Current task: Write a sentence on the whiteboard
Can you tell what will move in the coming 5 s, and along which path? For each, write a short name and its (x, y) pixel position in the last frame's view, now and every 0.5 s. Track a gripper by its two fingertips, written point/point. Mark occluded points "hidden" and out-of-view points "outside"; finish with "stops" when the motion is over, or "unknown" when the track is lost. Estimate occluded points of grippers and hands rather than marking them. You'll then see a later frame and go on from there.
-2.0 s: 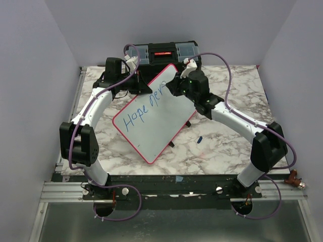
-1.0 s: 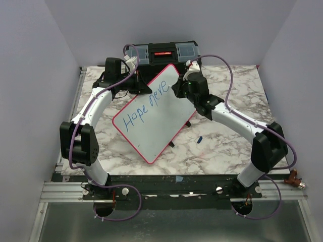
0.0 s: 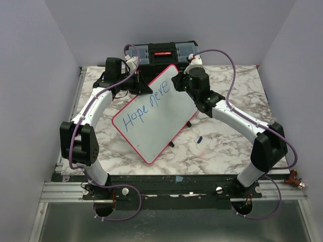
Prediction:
white marker pen: (174, 80) (175, 84) (177, 90) (176, 87) (174, 82) (178, 78) (183, 85) (185, 99) (180, 110) (170, 120) (167, 126)
robot's right gripper: (173, 78)/(174, 78) (172, 81)/(174, 81) (175, 88)/(176, 88) (174, 85)/(175, 85) (172, 80)/(173, 80) (174, 76)/(176, 76) (186, 76)/(187, 76) (183, 99)/(184, 98) (177, 110)/(178, 109) (168, 119)/(169, 118) (164, 128)/(165, 128)

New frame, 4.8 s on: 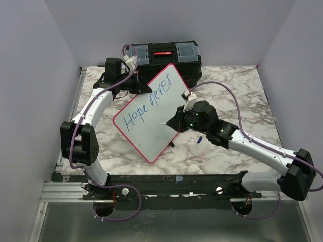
white marker pen: (170, 124) (163, 131) (159, 134) (156, 130) (152, 128) (150, 132) (153, 136) (158, 142) (158, 145) (153, 142) (152, 141)
robot's right gripper: (167, 123)/(168, 122) (159, 132)/(160, 131) (157, 133)/(158, 132) (154, 127)/(155, 126) (150, 126)/(151, 125) (148, 130)/(149, 129) (151, 132)/(152, 132) (158, 140)/(159, 139) (158, 144)/(159, 144) (149, 139)/(150, 138) (148, 139)/(149, 138)

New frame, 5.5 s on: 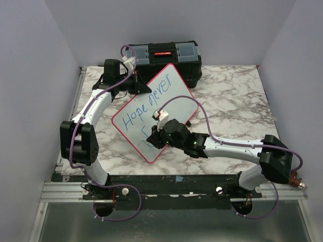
white marker pen: (150, 140) (151, 138) (153, 134) (158, 130) (164, 128) (167, 129) (166, 129) (163, 128) (159, 128) (158, 131) (159, 133)
robot's right gripper: (148, 138)/(149, 137) (149, 135)/(150, 135) (151, 131)/(152, 130) (156, 128)/(157, 127) (163, 125)/(164, 125) (165, 126)/(166, 126) (165, 126)/(166, 126) (162, 125)/(163, 125) (157, 125)/(158, 125) (156, 130)/(157, 129) (158, 131)/(159, 130)

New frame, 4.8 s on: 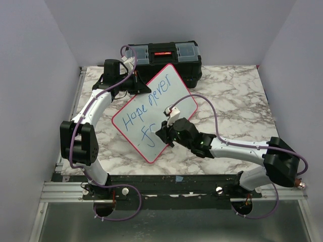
white marker pen: (159, 134) (159, 131) (159, 128) (160, 128) (163, 128) (165, 128) (170, 122) (170, 120) (168, 119) (167, 122) (166, 122)
robot's right gripper: (157, 131)/(158, 131) (159, 129)/(160, 128) (158, 125)/(159, 124) (158, 125)/(160, 124) (161, 126)/(163, 125) (164, 126)/(165, 125) (169, 119)/(170, 119) (169, 117)/(170, 116) (166, 118)/(168, 118) (163, 119)/(164, 118) (165, 123)/(166, 122)

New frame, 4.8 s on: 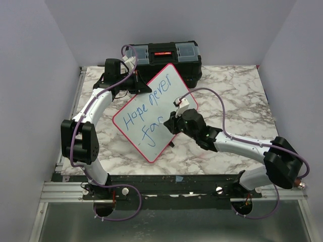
white marker pen: (167, 124) (165, 119) (164, 114) (165, 113) (167, 115) (169, 118) (172, 115) (175, 113) (173, 114) stops
robot's right gripper: (165, 123)/(166, 122) (167, 121)/(168, 120) (165, 113)/(166, 113) (162, 109)/(163, 108) (165, 114)/(166, 113) (167, 118)/(169, 117) (173, 117)/(174, 117) (174, 110)/(175, 110) (172, 112)/(173, 112) (171, 112)/(172, 112) (171, 110)/(172, 109)

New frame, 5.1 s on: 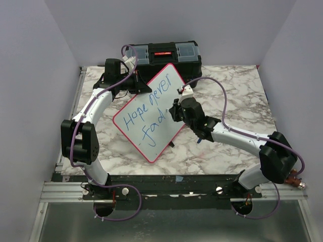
white marker pen: (172, 111) (172, 111) (171, 112) (173, 115) (174, 113) (176, 105) (185, 102) (181, 103) (179, 102) (177, 103) (177, 106)
robot's right gripper: (171, 109)/(172, 109) (170, 109)/(171, 108) (169, 111)/(170, 110) (171, 114)/(172, 114) (174, 113)/(175, 112) (175, 102)/(177, 101) (184, 99)/(186, 99) (180, 102)/(181, 101) (177, 101)/(178, 101) (175, 102)/(176, 102) (175, 105)/(176, 105)

